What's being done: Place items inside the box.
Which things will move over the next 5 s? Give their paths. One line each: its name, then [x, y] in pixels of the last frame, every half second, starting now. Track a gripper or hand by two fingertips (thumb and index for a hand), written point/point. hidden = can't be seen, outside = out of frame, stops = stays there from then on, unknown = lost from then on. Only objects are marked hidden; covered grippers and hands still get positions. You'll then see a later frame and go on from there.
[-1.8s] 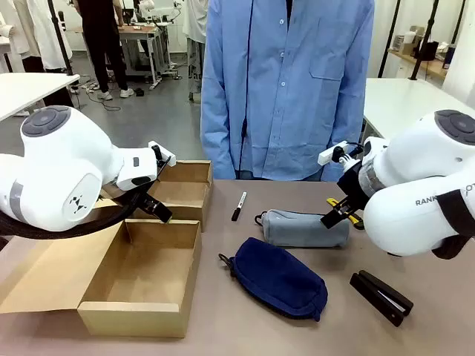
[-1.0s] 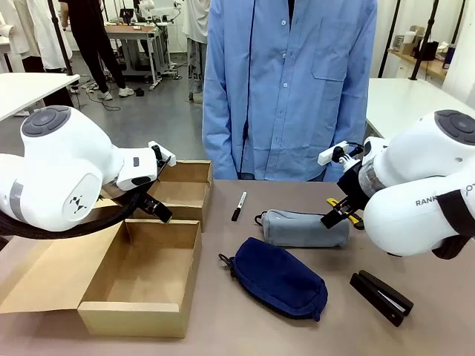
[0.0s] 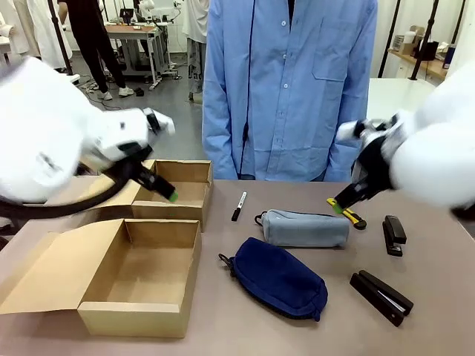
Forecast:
small black stapler: [394, 236] [394, 236] [394, 236] [394, 236] [394, 236] [394, 236] [383, 205] [301, 161] [237, 157] [181, 161] [166, 187]
hand on the left: outside outside outside outside outside outside [235, 179]/[228, 183] [268, 140]/[266, 156] [229, 148]/[219, 161] [192, 160]/[175, 172] [175, 181]/[160, 194]
hand on the right: outside outside outside outside [317, 165]/[313, 171] [374, 227]/[388, 239] [383, 208]/[396, 218] [307, 163]/[312, 174] [296, 160]/[298, 170] [286, 157]/[288, 167] outside
robot's left gripper: [173, 194]/[149, 179] [55, 132]/[49, 142] outside outside outside stops
robot's right gripper: [359, 198]/[331, 210] outside outside outside outside outside/[460, 157] outside outside outside [361, 204]/[325, 197] [338, 228]/[301, 231]

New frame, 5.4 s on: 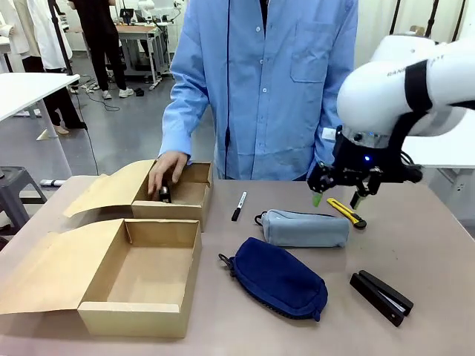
white marker with black cap: [239, 206] [239, 206] [239, 206] [239, 206] [239, 206] [239, 206] [239, 206] [237, 206] [228, 166] [199, 165] [165, 175]
hand on the left: [174, 182]/[158, 193] [220, 150]/[213, 154] outside outside outside [231, 178]/[225, 183] [250, 194]/[241, 206] [243, 206]/[237, 219] [235, 164]/[230, 172] [206, 164]/[203, 169] [171, 176]/[170, 179]
robot's right gripper: [346, 208]/[311, 204] [324, 209]/[289, 204] [325, 210]/[289, 206] [328, 205]/[304, 217] [313, 195]/[316, 215] [302, 211]/[314, 227] [298, 219]/[307, 239] [307, 216]/[312, 239] [304, 222]/[308, 244] [305, 237]/[306, 240] [306, 235]/[307, 238]

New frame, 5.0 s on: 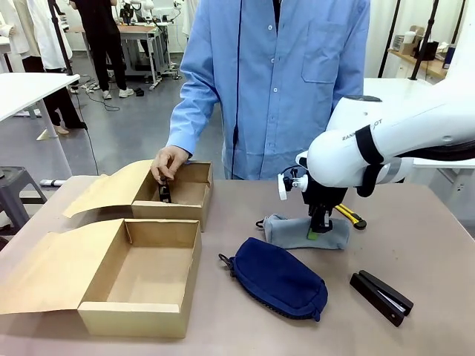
white marker with black cap: [165, 175] [176, 191] [178, 194] [178, 194] hidden hidden hidden hidden hidden hidden hidden
light blue pencil case: [306, 232] [321, 205] [318, 199] [303, 205] [216, 241] [142, 256] [127, 265] [137, 273] [145, 274] [147, 273] [147, 270]
hand on the left: [171, 176]/[170, 179] [184, 185]/[181, 193] [186, 184]/[179, 195] [219, 154]/[213, 159] outside outside outside outside outside outside outside
robot's right gripper: [306, 235]/[307, 238] [320, 208]/[320, 209] [305, 207]/[304, 207] [304, 211]/[303, 211] [223, 226]/[221, 225] [133, 240]/[131, 240] [122, 256]/[120, 256] [137, 271]/[135, 271] [143, 276]/[141, 276] [153, 277]/[124, 277] [157, 274]/[116, 273]

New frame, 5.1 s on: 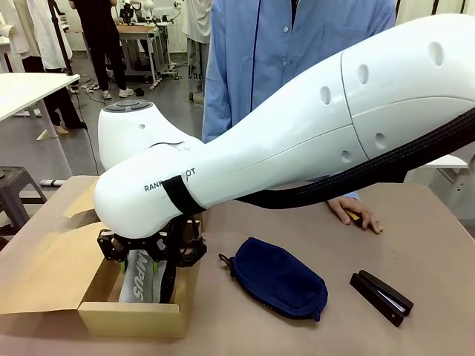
yellow utility knife: [347, 213] [354, 185] [310, 159] [255, 170] [200, 180] [189, 188] [189, 194] stops
hand on the left: outside outside [274, 149]/[272, 163] [236, 164]/[234, 177] [198, 179]/[195, 191] [221, 167]/[216, 174] [252, 151]/[244, 155] outside outside outside [226, 174]/[220, 174]
hand on the right: [347, 222]/[364, 227] [361, 195]/[373, 197] [304, 162]/[307, 173] [305, 169]/[309, 177] [305, 177]/[311, 181] outside outside outside outside outside outside
robot's right gripper: [158, 271]/[115, 271] [152, 252]/[100, 252] [195, 259]/[128, 270] [213, 227]/[153, 215] [375, 195]/[349, 133] outside outside outside outside outside outside/[450, 209]

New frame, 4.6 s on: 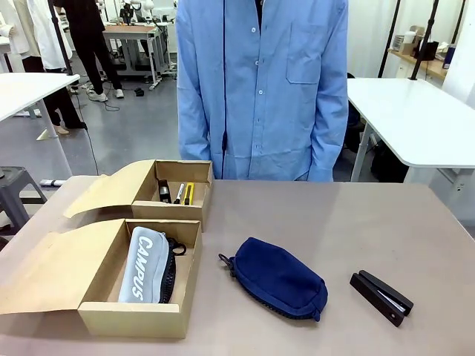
navy blue pencil case: [278, 279] [278, 279] [280, 276] [281, 274] [273, 245] [225, 145] [174, 163] [184, 188] [189, 189] stops
hand on the left: outside [226, 174]/[220, 174] [246, 199]/[241, 217] [266, 224]/[261, 261] [270, 223]/[267, 272] [212, 144]/[216, 172] [183, 162]/[164, 159] [195, 185]/[163, 192] [203, 200]/[174, 202] [204, 181]/[175, 191] outside
robot's right gripper: outside [471, 239]/[433, 215] [461, 241]/[414, 237] [452, 254]/[412, 243] outside [432, 246]/[385, 240] [418, 248]/[367, 244] [399, 262]/[355, 262] [391, 269]/[350, 267] [382, 270]/[348, 275] [372, 279]/[347, 295]

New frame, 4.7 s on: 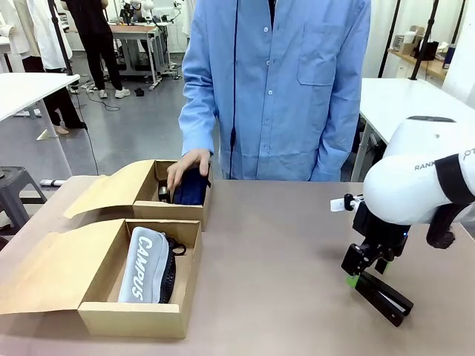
large black stapler: [381, 297] [381, 298] [380, 298] [380, 298] [379, 298] [381, 292] [386, 277] [392, 261] [385, 254] [376, 249] [406, 258]
cardboard box with hinged lid: [151, 192] [151, 192] [151, 192] [151, 192] [151, 192] [154, 191] [162, 188] [171, 185] [173, 187] [173, 191] [174, 193]
hand on the left: [204, 174]/[175, 186] outside outside outside outside outside outside [170, 116]/[163, 128] [186, 131]/[179, 142] [206, 151]/[199, 160] [203, 157]/[194, 157]
hand on the right: outside outside outside outside outside [209, 149]/[206, 163] [188, 149]/[178, 167] [167, 150]/[150, 171] [178, 167]/[167, 184] [195, 189]/[195, 199] [238, 174]/[243, 179]
robot's right gripper: [374, 274]/[346, 285] [374, 277]/[349, 294] [384, 280]/[361, 301] [382, 294]/[371, 305] [378, 301]/[375, 303] [382, 295]/[371, 304] [406, 288]/[385, 282] [395, 268]/[372, 252] [348, 262]/[325, 252] [317, 250]/[297, 242] [411, 266]/[387, 255]

